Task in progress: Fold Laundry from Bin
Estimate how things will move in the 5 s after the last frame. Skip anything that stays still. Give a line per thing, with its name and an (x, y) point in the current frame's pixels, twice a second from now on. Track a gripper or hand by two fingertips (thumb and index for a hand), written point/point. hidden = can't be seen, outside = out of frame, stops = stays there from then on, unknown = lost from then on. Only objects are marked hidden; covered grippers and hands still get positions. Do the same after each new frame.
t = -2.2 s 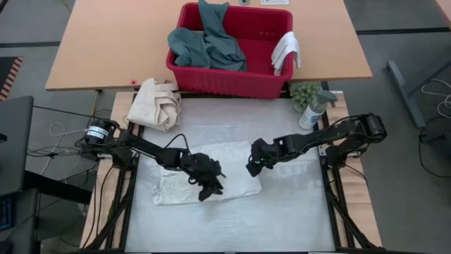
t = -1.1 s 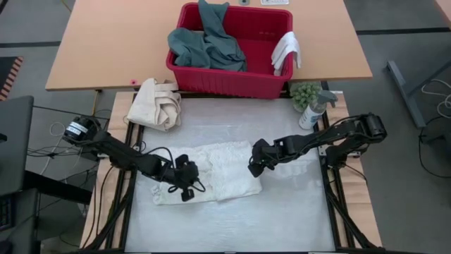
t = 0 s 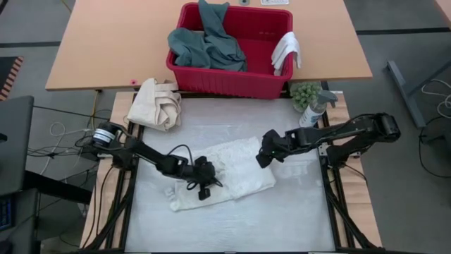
white towel: (222, 174) (223, 172) (223, 171) (223, 171) (224, 171) (224, 171) (225, 171) (226, 170) (228, 170) (235, 168) (241, 165)
robot's left gripper: (214, 181)/(214, 181) (219, 172)/(219, 172) (238, 164)/(238, 164) (246, 171)/(246, 171) (242, 174)/(242, 174) (242, 172)/(242, 172) (242, 171)/(242, 171) (224, 158)/(224, 158) (209, 185)/(209, 185) (217, 183)/(217, 183) (227, 173)/(227, 173)
robot's right gripper: (259, 158)/(269, 152) (266, 152)/(276, 146) (264, 159)/(273, 153) (261, 159)/(270, 155) (262, 160)/(270, 156) (257, 164)/(265, 159) (261, 162)/(262, 162) (262, 162)/(262, 162) (265, 161)/(265, 160) (275, 158)/(275, 158) (278, 155)/(279, 155)

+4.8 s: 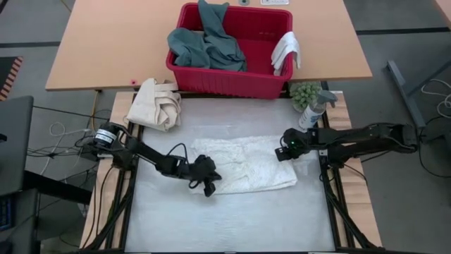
white towel: (242, 165) (240, 165) (237, 164) (230, 165) (223, 167) (217, 169) (214, 171) stops
robot's left gripper: (221, 176)/(221, 176) (213, 165)/(213, 165) (197, 172)/(197, 172) (205, 174)/(205, 174) (207, 175)/(207, 175) (207, 178)/(207, 178) (203, 182)/(203, 182) (190, 168)/(190, 168) (187, 149)/(187, 149) (209, 159)/(209, 159) (201, 161)/(201, 161)
robot's right gripper: (279, 157)/(280, 157) (272, 150)/(273, 150) (263, 152)/(264, 152) (246, 149)/(246, 149) (227, 148)/(228, 148) (214, 159)/(214, 159) (206, 166)/(211, 162) (199, 173)/(204, 165) (211, 170)/(216, 160) (222, 176)/(223, 173) (213, 186)/(214, 183)

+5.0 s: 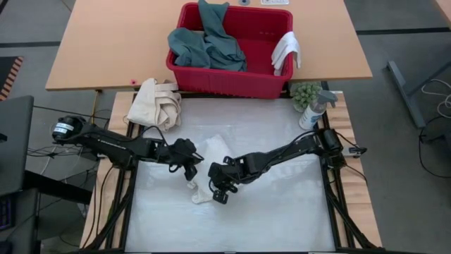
white towel: (212, 169) (212, 169) (212, 169) (212, 169) (212, 169) (212, 169) (213, 169) (213, 169) (205, 173) (212, 167) (217, 147)
robot's left gripper: (201, 161)/(201, 161) (199, 154)/(199, 154) (189, 154)/(189, 154) (186, 154)/(186, 154) (193, 148)/(193, 148) (200, 163)/(200, 163) (200, 165)/(200, 165) (200, 165)/(200, 165) (197, 164)/(197, 164) (203, 157)/(203, 157) (185, 132)/(185, 132)
robot's right gripper: (213, 186)/(214, 183) (203, 188)/(203, 186) (207, 197)/(207, 196) (202, 193)/(202, 192) (218, 186)/(218, 185) (216, 183)/(216, 182) (227, 162)/(232, 154) (223, 164)/(232, 154) (219, 172)/(224, 168) (220, 156)/(221, 155) (227, 142)/(228, 142)

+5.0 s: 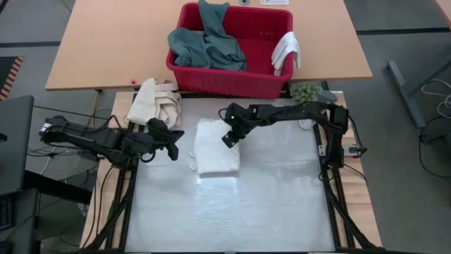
white towel: (217, 147) (211, 174) (202, 194) (195, 210) (196, 210) (195, 210) (188, 212) (159, 211) (153, 215) stops
robot's left gripper: (185, 132)/(185, 132) (184, 135)/(184, 135) (182, 133)/(182, 133) (188, 152)/(188, 152) (202, 189)/(202, 189) (202, 213)/(202, 213) (191, 218)/(191, 218) (162, 213)/(162, 213) (155, 221)/(155, 221) (166, 196)/(166, 196) (175, 107)/(179, 113)
robot's right gripper: (227, 142)/(228, 142) (222, 172)/(223, 171) (217, 201)/(218, 200) (207, 208)/(210, 203) (225, 195)/(230, 185) (246, 147)/(252, 137) (255, 140)/(261, 130) (246, 157)/(252, 146) (244, 159)/(249, 147) (247, 135)/(253, 123) (252, 98)/(259, 87)

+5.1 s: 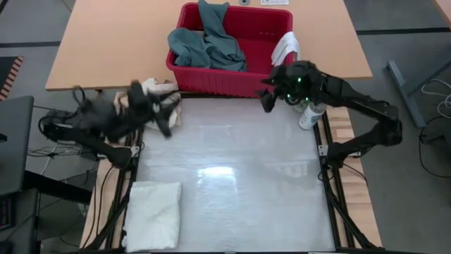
teal trousers: (209, 44) (209, 44) (209, 44) (209, 44) (210, 43) (212, 41) (206, 35) (200, 40) (195, 44) (191, 47) (190, 45)
hand on the left: outside outside (159, 240)/(139, 226) (168, 235)/(145, 218) (173, 237)/(151, 219) (174, 243)/(156, 224) outside outside outside outside outside
robot's left gripper: (176, 89)/(181, 95) (177, 36)/(183, 42) (181, 50)/(187, 54) (178, 55)/(187, 59) (189, 59)/(195, 61) (202, 18)/(202, 18) outside outside outside outside outside
robot's right gripper: (253, 90)/(260, 80) (262, 63)/(272, 57) (266, 61)/(277, 54) (270, 58)/(280, 51) (270, 57)/(281, 51) (267, 60)/(276, 53) (254, 61)/(261, 52) (231, 106)/(231, 90) (207, 111)/(213, 96) (191, 118)/(199, 103) (172, 108)/(182, 90)

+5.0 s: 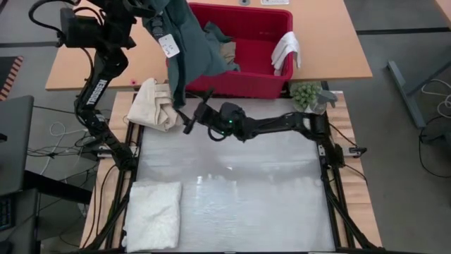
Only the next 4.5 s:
teal trousers: (190, 45) (188, 43) (191, 46) (198, 56) (185, 64) (202, 91) (219, 118) (234, 117) (241, 99) (235, 125)
robot's left gripper: outside outside outside outside (82, 30)/(82, 30) (137, 105)/(137, 105) (172, 143)/(172, 143) (180, 150)/(180, 150) (176, 93)/(176, 93) (209, 151)/(209, 151)
robot's right gripper: (172, 108)/(182, 90) (169, 88)/(182, 76) (194, 91)/(195, 91) (259, 79)/(260, 78) (305, 60)/(307, 59) (259, 135)/(261, 134) (246, 144)/(247, 143) (332, 75)/(333, 74) (332, 51)/(334, 49) (282, 125)/(283, 124)

